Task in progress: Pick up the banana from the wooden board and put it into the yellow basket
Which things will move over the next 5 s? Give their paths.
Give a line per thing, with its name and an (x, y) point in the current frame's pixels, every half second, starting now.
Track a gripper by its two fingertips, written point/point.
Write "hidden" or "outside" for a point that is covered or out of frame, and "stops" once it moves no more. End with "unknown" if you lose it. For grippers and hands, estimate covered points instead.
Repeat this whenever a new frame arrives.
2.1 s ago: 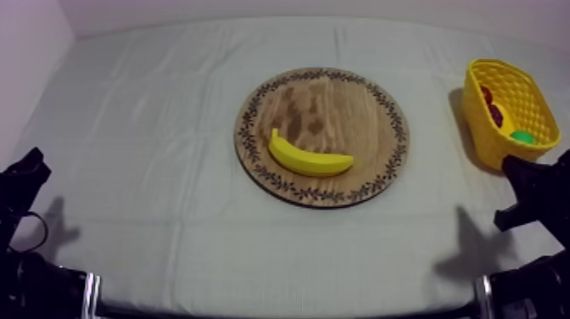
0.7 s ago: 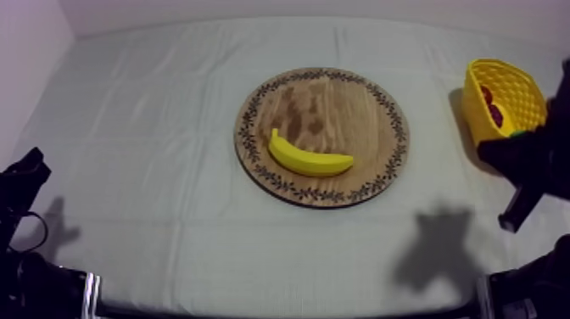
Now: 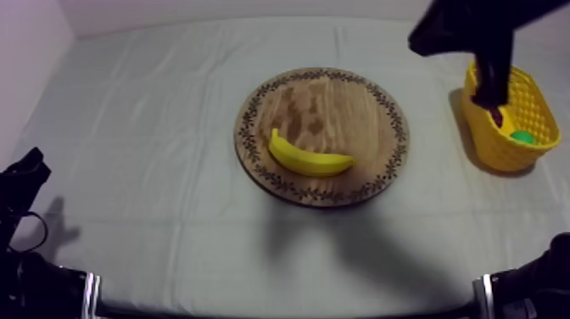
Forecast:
yellow banana: (309, 159) (309, 159) (309, 159) (309, 159) (309, 159) (309, 156) (309, 141) (310, 126) (319, 96) (343, 45) (427, 24)
robot's right gripper: (421, 40)/(421, 40) (341, 43)/(342, 41) (319, 80)/(346, 14) (316, 131)/(340, 67) (299, 172)/(322, 115) (289, 172)/(314, 123) (295, 159)/(306, 136) (299, 153)/(308, 135) (297, 94)/(308, 77) (320, 35)/(333, 19) (405, 6)/outside

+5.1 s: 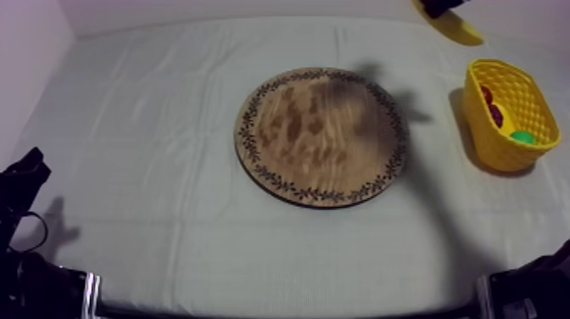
yellow banana: (447, 21) (531, 51) (549, 78) (529, 111) (512, 115) (507, 116) stops
robot's right gripper: (427, 6)/outside (518, 29)/(532, 26) (537, 55)/(551, 54) (515, 95)/(529, 93) (491, 100)/(527, 95) (490, 85)/(533, 80) (510, 74)/(543, 70) (541, 72)/(548, 72) (538, 111)/(539, 111) (528, 151)/(528, 151) (527, 158)/(527, 158)

